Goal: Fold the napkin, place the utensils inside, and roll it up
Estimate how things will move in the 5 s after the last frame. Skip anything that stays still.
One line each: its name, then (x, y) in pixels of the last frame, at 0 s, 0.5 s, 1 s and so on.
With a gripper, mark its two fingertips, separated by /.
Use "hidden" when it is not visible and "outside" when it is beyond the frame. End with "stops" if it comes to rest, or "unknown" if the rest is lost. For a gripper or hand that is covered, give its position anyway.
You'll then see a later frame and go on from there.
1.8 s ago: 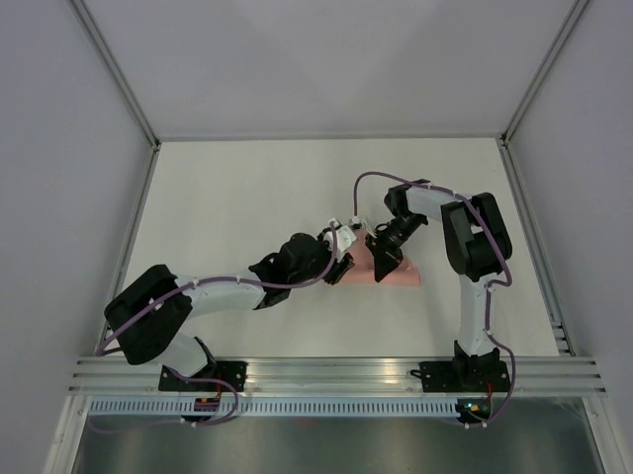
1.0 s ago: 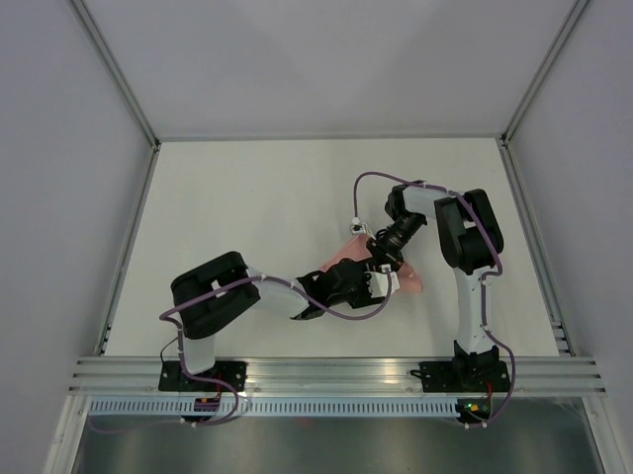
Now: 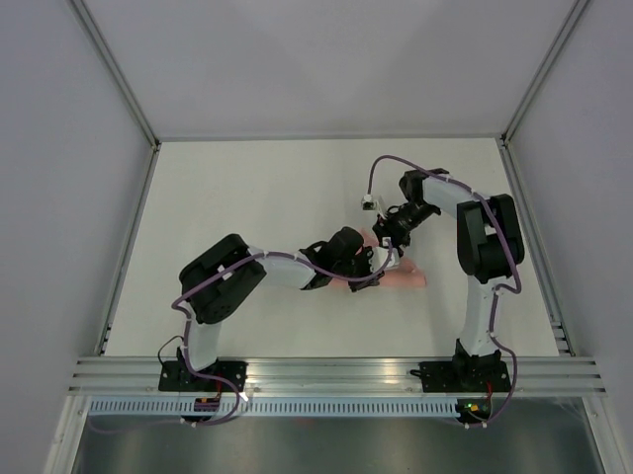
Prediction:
robot's left gripper: (377, 278)/(378, 283) (376, 275)/(377, 278) (377, 274)/(378, 277) (376, 276)/(377, 278) (372, 274)/(376, 279) (350, 243)/(358, 250) (338, 238)/(349, 250) (368, 264)/(375, 284) (370, 270)/(374, 285) (375, 276)/(376, 281) (378, 279)/(379, 284)
robot's right gripper: (379, 266)/(382, 255) (402, 242)/(411, 229) (389, 285)/(396, 260) (377, 287)/(381, 265) (379, 278)/(380, 273) (379, 276)/(379, 272) (380, 272)/(379, 270) (381, 275)/(381, 274) (382, 278)/(382, 277) (385, 282)/(385, 276) (391, 261)/(395, 248)

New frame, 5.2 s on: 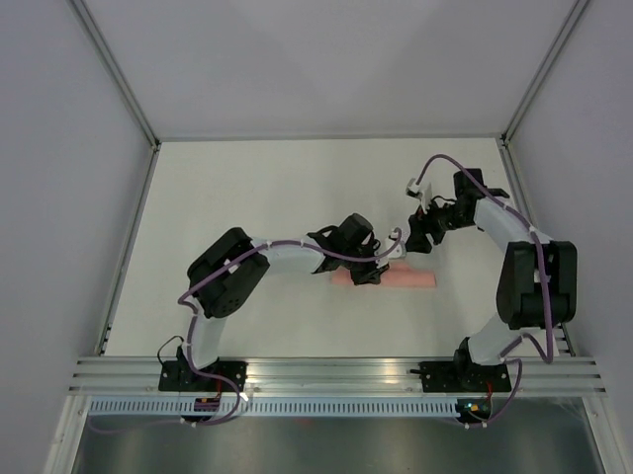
robot's left gripper: (377, 277)/(378, 281) (377, 275)/(378, 278) (376, 279)/(377, 281) (373, 277)/(376, 282) (355, 257)/(361, 265) (330, 239)/(340, 249) (358, 263)/(366, 280) (374, 266)/(379, 285) (379, 275)/(380, 278) stops
robot's right gripper: (403, 248)/(411, 234) (404, 277)/(413, 256) (385, 289)/(390, 268) (384, 281)/(385, 275) (382, 282)/(382, 278) (382, 279)/(382, 276) (383, 277)/(383, 275) (384, 277)/(384, 276) (384, 278)/(385, 274) (389, 259)/(393, 251) (422, 237)/(431, 226)

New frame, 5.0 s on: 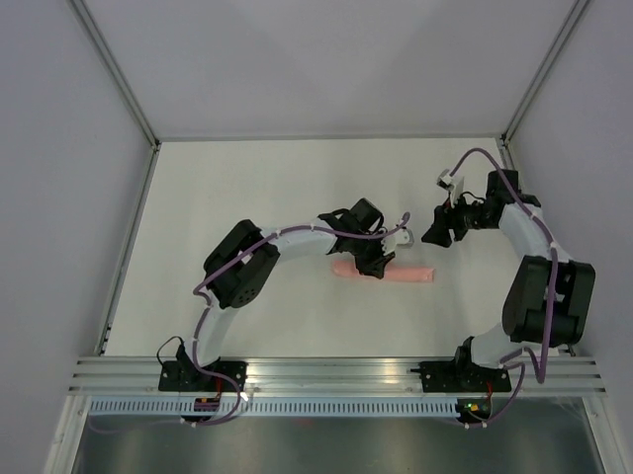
pink napkin: (383, 272) (380, 278) (378, 283) (376, 287) (375, 287) (377, 278) (377, 278) (377, 278) (379, 279) (381, 280) (381, 275)
robot's left gripper: (381, 274)/(382, 277) (379, 280)/(379, 282) (377, 287)/(378, 289) (373, 280)/(377, 286) (356, 241)/(364, 249) (325, 228)/(336, 236) (355, 256)/(364, 271) (374, 270)/(378, 288) (374, 276)/(375, 283) stops
robot's right gripper: (422, 239)/(431, 227) (396, 282)/(404, 258) (381, 295)/(384, 275) (383, 289)/(384, 282) (382, 293)/(382, 287) (384, 281)/(384, 276) (382, 282)/(382, 279) (382, 283)/(382, 281) (383, 284)/(382, 282) (384, 284)/(385, 279) (386, 243)/(395, 234)

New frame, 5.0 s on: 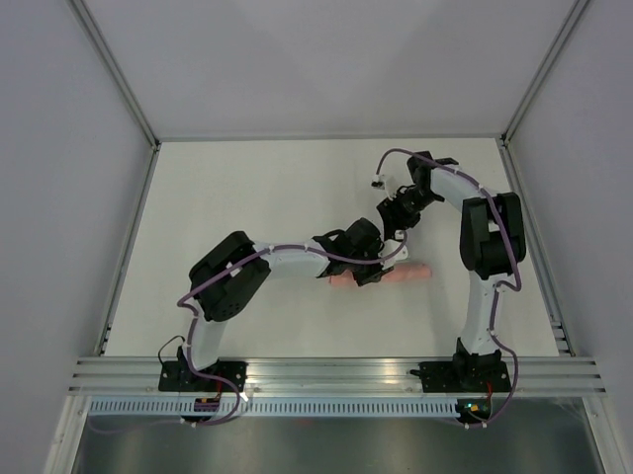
pink napkin: (381, 276) (392, 268) (401, 263) (406, 261) (411, 260) (413, 253) (413, 236) (410, 222) (408, 217) stops
robot's left gripper: (377, 274)/(378, 280) (390, 267)/(394, 271) (402, 263)/(407, 264) (407, 260)/(412, 260) (411, 259)/(417, 258) (403, 258)/(415, 257) (387, 248)/(400, 247) (373, 256)/(386, 255) stops
robot's right gripper: (386, 242)/(395, 234) (408, 221)/(423, 215) (415, 241)/(431, 238) (411, 250)/(428, 248) (411, 246)/(422, 246) (410, 240)/(417, 240) (411, 219)/(419, 217) (404, 210)/(416, 206) (401, 206)/(416, 202) (397, 207)/(413, 203) (395, 204)/(412, 199)

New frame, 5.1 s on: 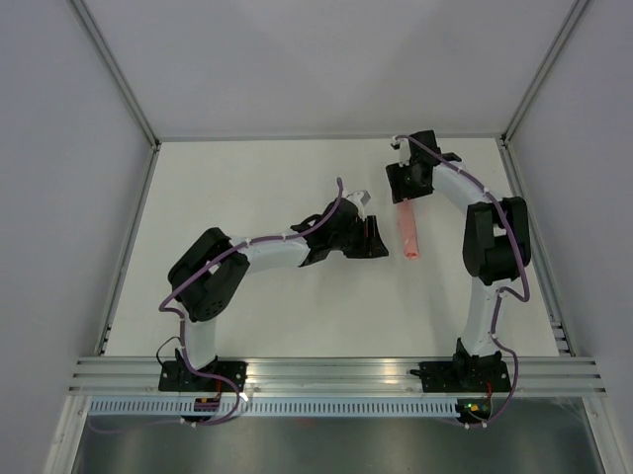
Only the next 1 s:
robot's left gripper: (374, 252)/(387, 252) (360, 228)/(374, 230) (308, 233)/(325, 238)
robot's right gripper: (395, 200)/(413, 196) (449, 170)/(474, 167) (462, 210)/(491, 206)

